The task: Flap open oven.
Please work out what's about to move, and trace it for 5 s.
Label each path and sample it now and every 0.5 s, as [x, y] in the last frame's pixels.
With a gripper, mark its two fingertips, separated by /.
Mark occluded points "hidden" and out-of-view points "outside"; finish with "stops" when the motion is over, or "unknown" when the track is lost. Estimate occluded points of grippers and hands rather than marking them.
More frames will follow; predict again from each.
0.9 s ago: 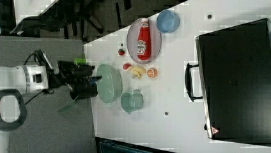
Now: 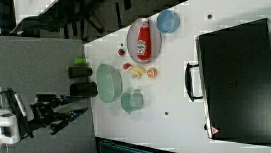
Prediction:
oven door with black handle: [199, 82] [199, 82] [199, 82] [199, 82] [199, 82] [199, 82] [199, 82] [196, 81] [191, 81] stops
robot gripper: [88, 109]/[82, 98] [106, 108]/[101, 101] [126, 107]/[122, 103] [167, 94]/[162, 91] [182, 90]/[178, 88] [191, 89]/[188, 87] [199, 87]/[197, 86] [193, 85]/[191, 84] [181, 83]/[180, 81] [183, 85]/[182, 83] [168, 80]/[167, 78]

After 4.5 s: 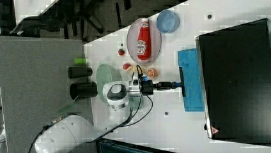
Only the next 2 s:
robot gripper: [183, 85]/[182, 84] [169, 80]/[168, 79] [154, 76]/[153, 73] [138, 72]/[137, 70] [112, 81]/[110, 77]

